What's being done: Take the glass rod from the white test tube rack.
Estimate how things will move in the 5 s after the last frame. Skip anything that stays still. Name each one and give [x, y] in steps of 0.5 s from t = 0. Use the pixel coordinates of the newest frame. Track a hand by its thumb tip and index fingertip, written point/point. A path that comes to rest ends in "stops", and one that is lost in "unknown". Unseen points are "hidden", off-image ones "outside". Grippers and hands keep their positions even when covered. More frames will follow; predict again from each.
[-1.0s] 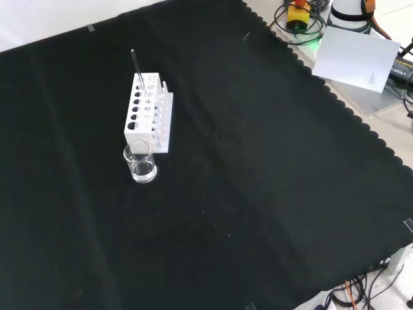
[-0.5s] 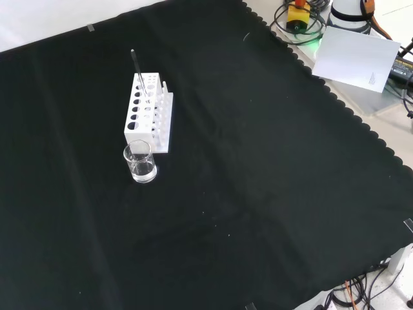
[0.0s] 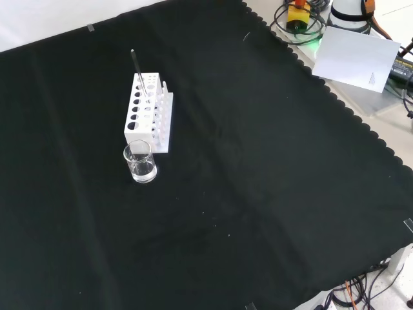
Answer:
white five-fingered robot hand: outside outside outside outside [137, 14]/[97, 8] [136, 28]/[99, 25] [141, 43]/[107, 42] [144, 56]/[112, 56] [145, 61]/[115, 61] [146, 63]/[119, 64] [148, 66]/[129, 67]

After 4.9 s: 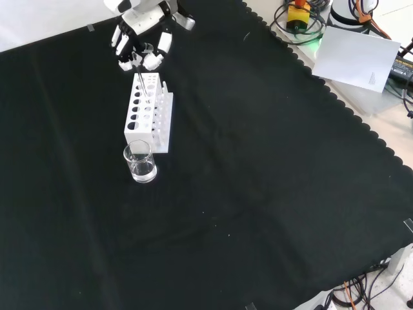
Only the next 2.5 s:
glass rod: [142, 83] [145, 82] [145, 76] [146, 66] [149, 51] [151, 42]
white five-fingered robot hand: [148, 66]/[127, 67] [147, 65]/[136, 65] [149, 58]/[138, 56] [151, 47]/[141, 43] [154, 29]/[143, 24] [156, 18]/[145, 13]

